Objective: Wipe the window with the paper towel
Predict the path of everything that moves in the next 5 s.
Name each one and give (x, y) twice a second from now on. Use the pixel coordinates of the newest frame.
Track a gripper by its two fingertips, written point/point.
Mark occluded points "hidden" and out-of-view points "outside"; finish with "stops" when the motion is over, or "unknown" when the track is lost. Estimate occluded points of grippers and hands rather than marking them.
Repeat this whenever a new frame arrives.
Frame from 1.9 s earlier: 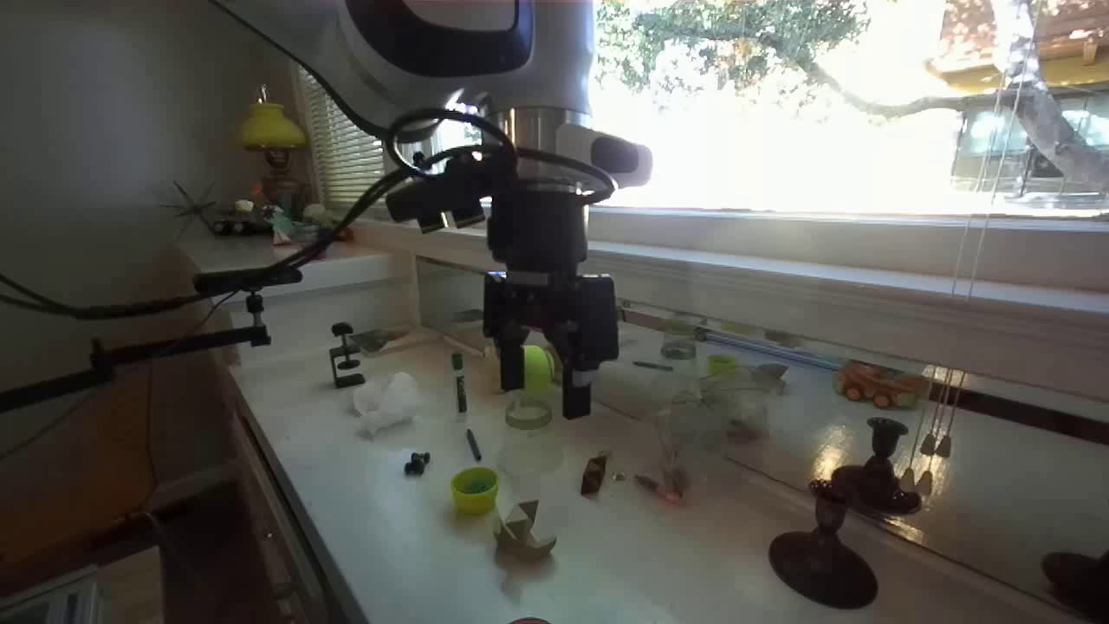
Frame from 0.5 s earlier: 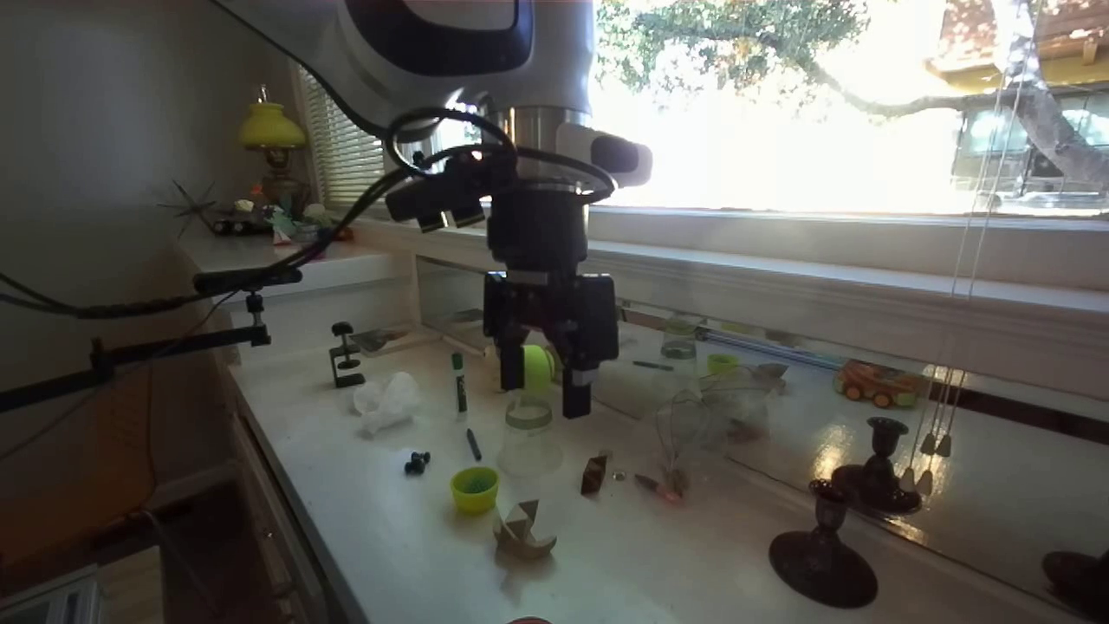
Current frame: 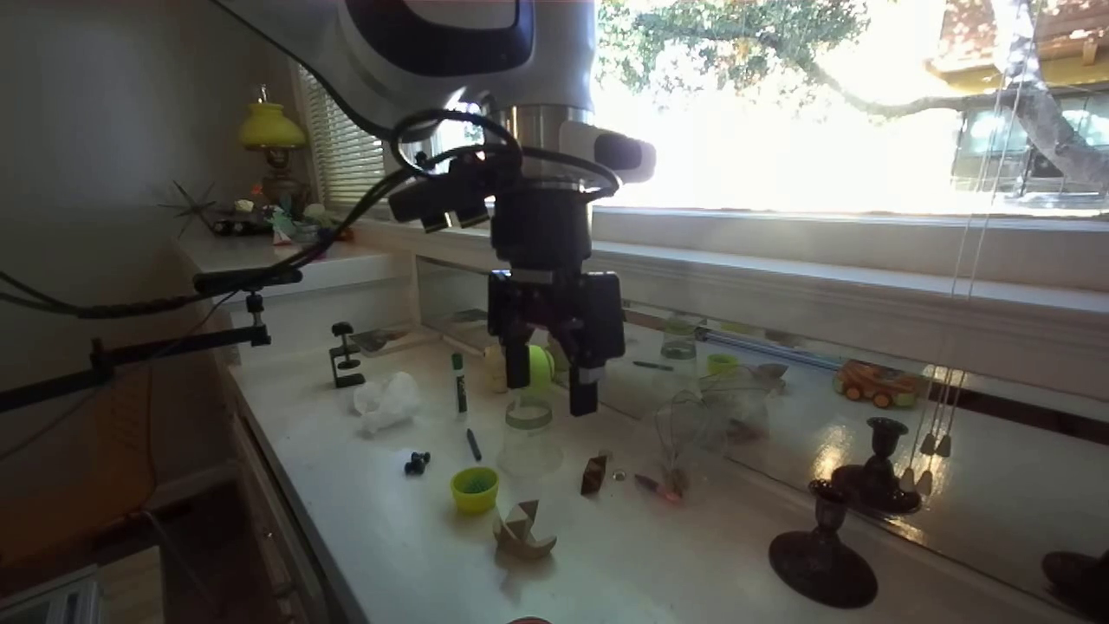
gripper: (582, 413)/(522, 390) (575, 364)/(515, 353) (529, 363)/(473, 351) (525, 365)/(468, 354) (478, 365)/(423, 356) (450, 370)/(400, 354) (437, 366)/(398, 345) (443, 356)/(407, 337) (440, 355)/(404, 337) (387, 362)/(360, 345) (395, 387)/(378, 369)

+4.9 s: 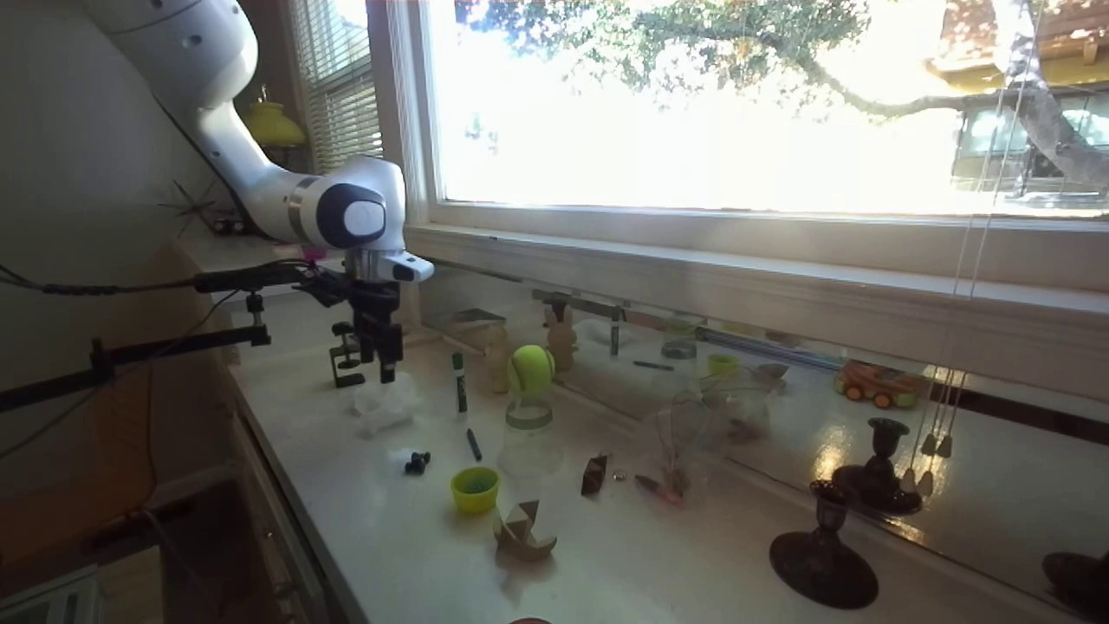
white crumpled paper towel: (386, 402) (386, 402) (386, 402) (386, 403) (383, 403) (390, 372) (404, 321) (418, 270) (444, 236) (452, 223) (464, 203)
gripper: (387, 381)/(369, 363) (407, 393)/(390, 375) (410, 399)/(392, 382) (413, 410)/(398, 397) (410, 403)/(405, 399) (379, 376)/(379, 375) (406, 316)/(405, 316) (429, 262)/(429, 262) (450, 227)/(449, 228) (459, 211)/(459, 212) (460, 206)/(459, 206)

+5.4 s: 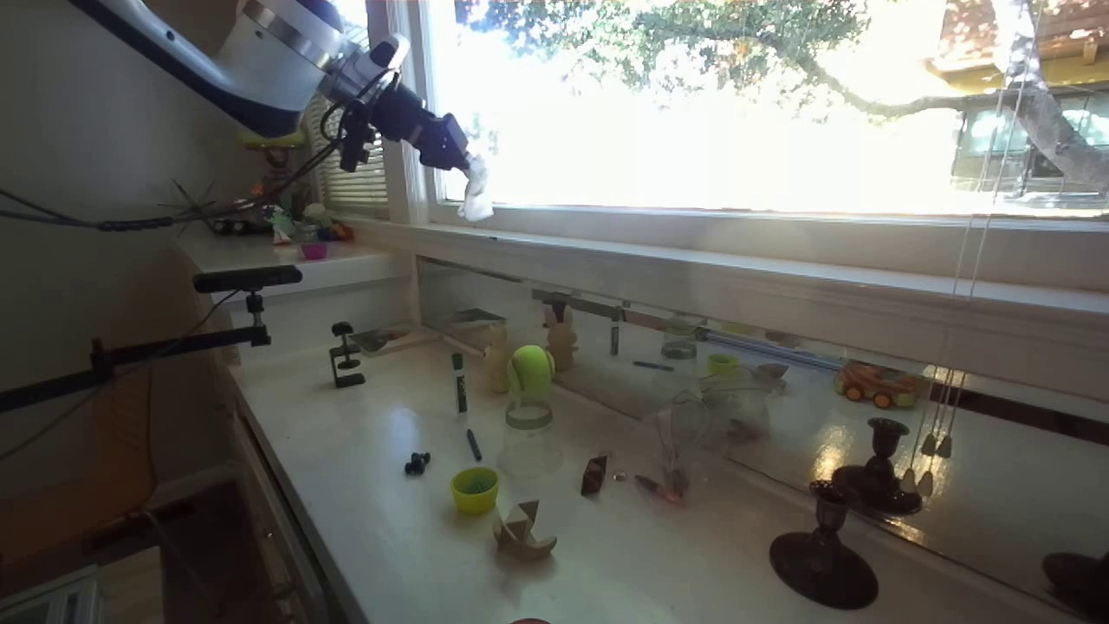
white crumpled paper towel: (475, 187) (490, 120) (492, 95) (503, 89) (513, 87) (521, 87) (528, 87) (535, 87) (539, 88) (544, 90) (545, 95)
gripper: (483, 173)/(482, 173) (498, 96)/(498, 97) (502, 76)/(501, 77) (512, 71)/(511, 72) (520, 69)/(519, 70) (525, 71)/(524, 71) (530, 69)/(530, 70) (537, 72)/(536, 73) (542, 73)/(541, 73) (546, 74)/(546, 74) (549, 82)/(548, 82)

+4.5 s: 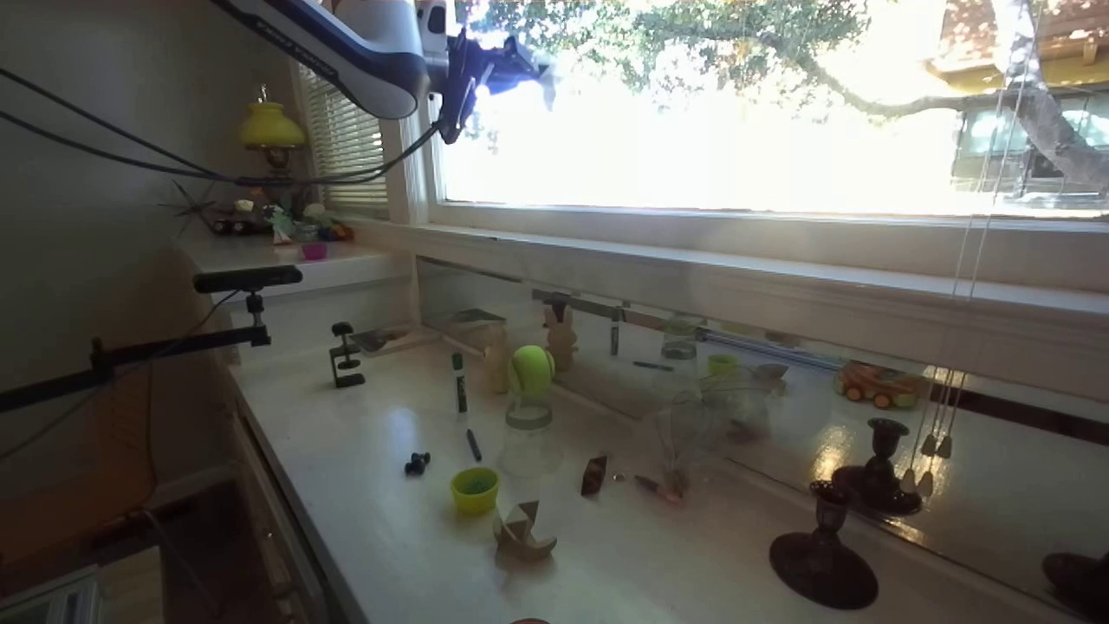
white crumpled paper towel: (544, 90) (545, 96) (547, 101) (548, 103) (549, 88) (550, 67) (570, 7) (598, 15) (592, 35) (584, 56) (572, 62)
gripper: (546, 74)/(546, 75) (549, 82)/(549, 83) (551, 84)/(551, 85) (546, 94)/(545, 94) (545, 97)/(545, 97) (548, 56)/(547, 57) outside outside (601, 15)/(600, 16) (586, 45)/(585, 46) (569, 55)/(569, 55)

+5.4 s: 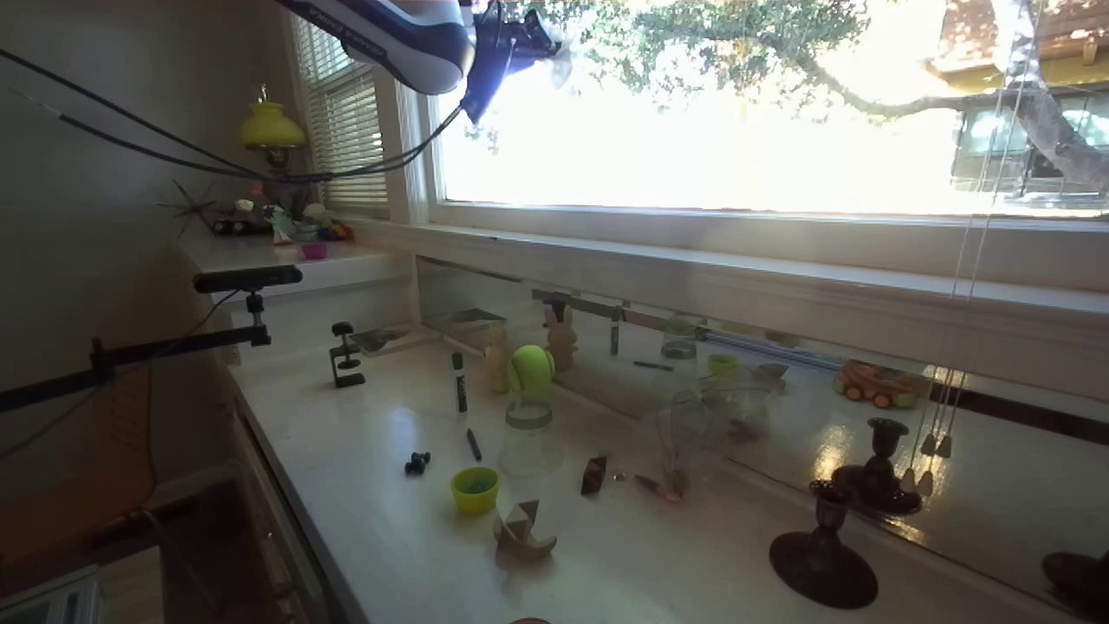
white crumpled paper towel: (561, 64) hidden hidden hidden (600, 16) (594, 37) (583, 63) (565, 57) (549, 52) hidden hidden
gripper: (560, 51)/(560, 52) (551, 25)/(550, 26) outside outside outside (598, 22)/(597, 23) (582, 55)/(581, 56) (557, 64)/(556, 65) (547, 31)/(547, 32) outside outside

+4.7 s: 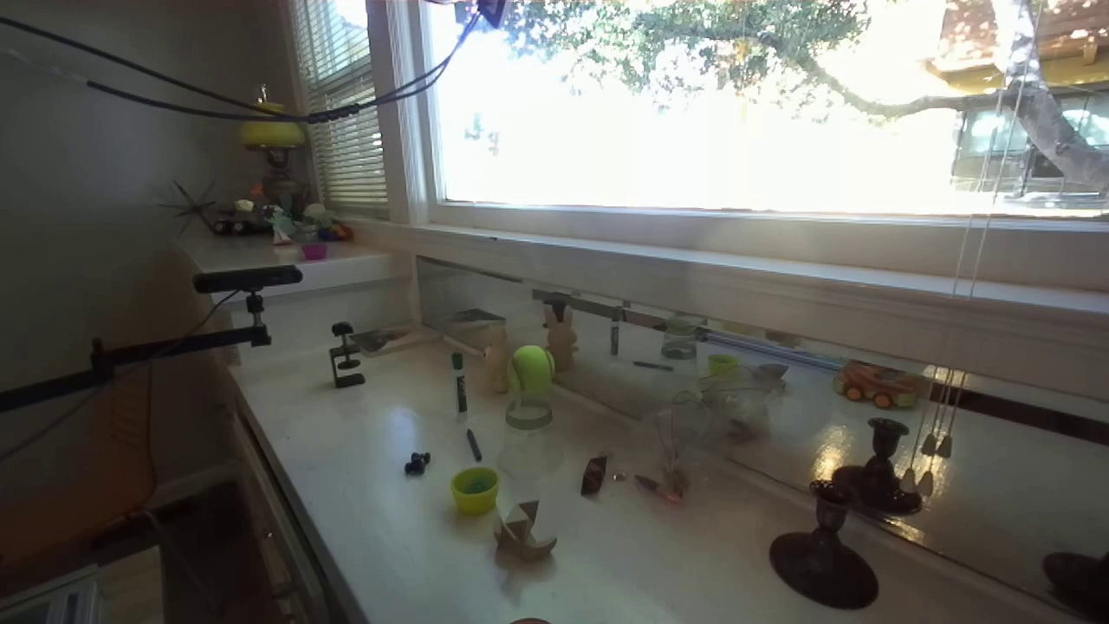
white crumpled paper towel: hidden hidden (603, 21) (571, 71) (500, 152) (451, 226) (411, 272) (380, 300) stops
gripper: outside outside outside (578, 62)/(577, 63) (511, 136)/(510, 137) (459, 220)/(458, 221) (426, 263)/(425, 263) (389, 298)/(388, 297) stops

